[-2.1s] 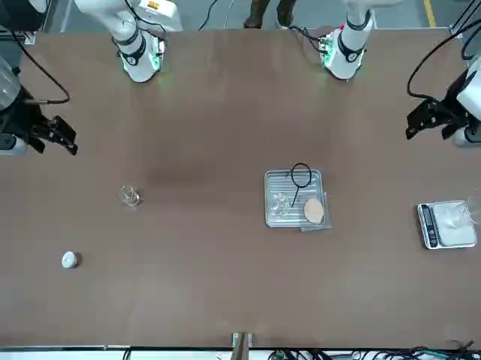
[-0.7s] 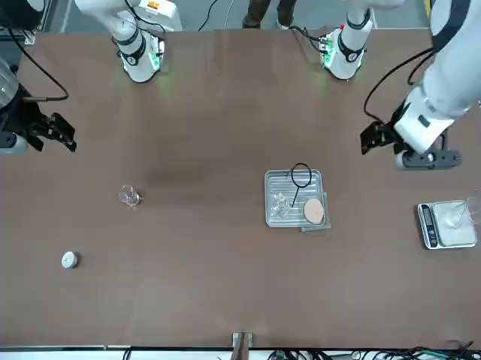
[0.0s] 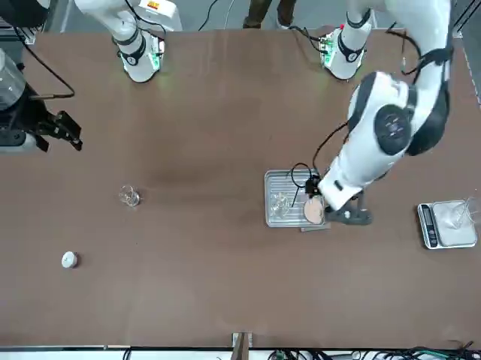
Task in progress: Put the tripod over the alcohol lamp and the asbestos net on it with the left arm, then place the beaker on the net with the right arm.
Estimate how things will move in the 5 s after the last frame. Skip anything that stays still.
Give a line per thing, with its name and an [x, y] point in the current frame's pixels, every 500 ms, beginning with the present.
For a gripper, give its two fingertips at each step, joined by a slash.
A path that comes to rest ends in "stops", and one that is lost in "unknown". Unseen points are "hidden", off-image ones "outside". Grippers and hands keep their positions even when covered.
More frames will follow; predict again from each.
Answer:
left gripper: [82, 142]/[79, 150] [85, 133]/[86, 144] [71, 137]/[42, 160] [66, 147]/[44, 177] [68, 156]/[53, 189] [74, 165]/[65, 198] [84, 171]/[77, 202] [94, 174]/[88, 203] [104, 176]/[97, 205] [111, 179]/[105, 207] [116, 182]/[109, 210]
right gripper: [307, 184]/[309, 196] [288, 191]/[289, 204] [273, 191]/[274, 205] [275, 192]/[276, 207] [277, 193]/[278, 209] [278, 194]/[279, 210] [279, 195]/[279, 211] stops

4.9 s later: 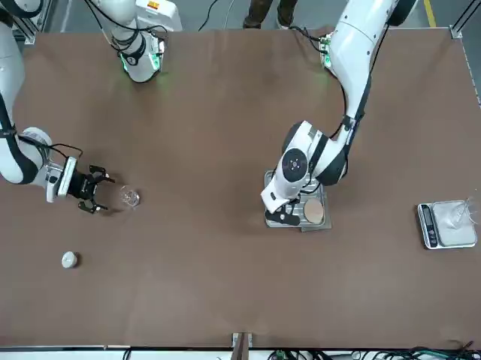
left gripper: [115, 181]/[108, 209] [119, 184]/[111, 211] [122, 185]/[115, 213] [124, 186]/[117, 214] [124, 186]/[119, 214] [125, 186]/[122, 215] [126, 187]/[123, 215] [126, 188]/[123, 216] [127, 188]/[125, 216] stops
right gripper: [280, 199]/[280, 208] [280, 199]/[280, 208] [280, 196]/[280, 205] [272, 187]/[272, 196] [248, 172]/[248, 181] [231, 165]/[231, 174] [228, 168]/[228, 177] [228, 169]/[228, 179] [230, 166]/[230, 178] [243, 167]/[243, 182] [264, 172]/[265, 186]

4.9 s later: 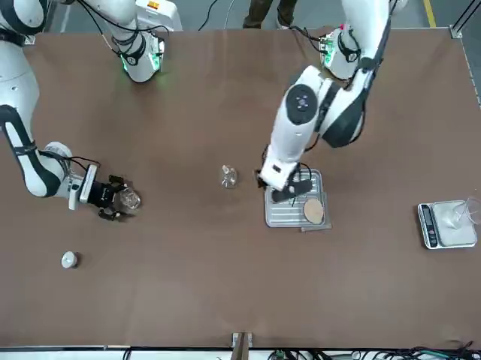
black wire tripod: [300, 182] [300, 182] [300, 182] [300, 182] [300, 182] [300, 181] [300, 181] [300, 180] [299, 179] [295, 176] [277, 172]
right gripper: [260, 173]/[260, 187] [282, 169]/[285, 181] [300, 166]/[304, 176] [299, 164]/[303, 173] [298, 163]/[302, 171] [298, 162]/[301, 169] [298, 163]/[301, 168] [298, 162]/[301, 167] [298, 161]/[301, 165] [295, 158]/[297, 162] [277, 153]/[279, 157]

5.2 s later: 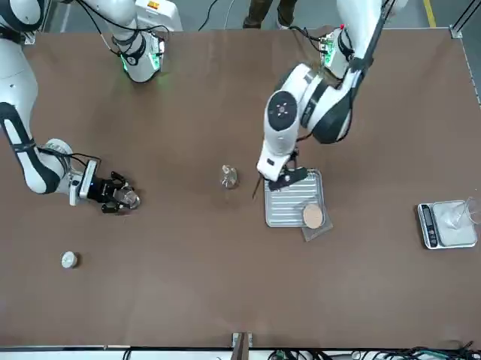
black wire tripod: [270, 170] [239, 159] [227, 157] [227, 165] [227, 169] [228, 171] stops
right gripper: [270, 151]/[272, 155] [238, 139]/[240, 144] [225, 139]/[228, 143] [225, 148]/[227, 152] [225, 151]/[228, 156] [226, 154]/[228, 158] stops

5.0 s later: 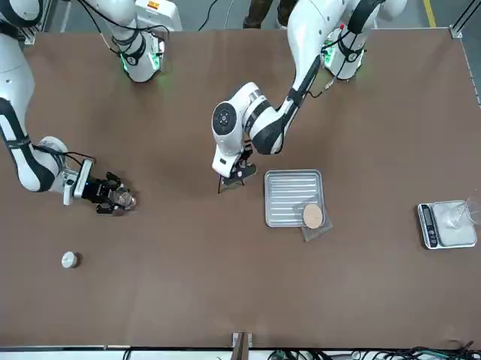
right gripper: [227, 155]/[229, 160] [225, 154]/[230, 162] [225, 153]/[230, 162] [232, 160]/[235, 170] [265, 184]/[267, 194] [314, 211]/[316, 219] [344, 229]/[343, 235] [348, 236]/[347, 241] [343, 236]/[343, 241] [336, 227]/[336, 233] [331, 222]/[331, 228]

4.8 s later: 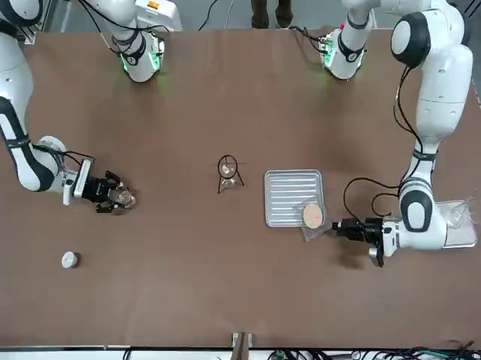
square asbestos net with beige centre: [313, 217] [313, 217] [313, 217] [313, 217] [313, 217] [315, 223] [307, 229] [284, 214] [247, 205] [226, 191] [229, 175]
right gripper: [332, 223]/[332, 229] [330, 220]/[330, 227] [328, 220]/[328, 225] [327, 220]/[327, 224] [329, 222]/[329, 225] [332, 226]/[332, 229] [327, 230]/[327, 233] [304, 218]/[304, 222] [267, 208]/[267, 211] [245, 193]/[245, 197] [247, 177]/[247, 181]

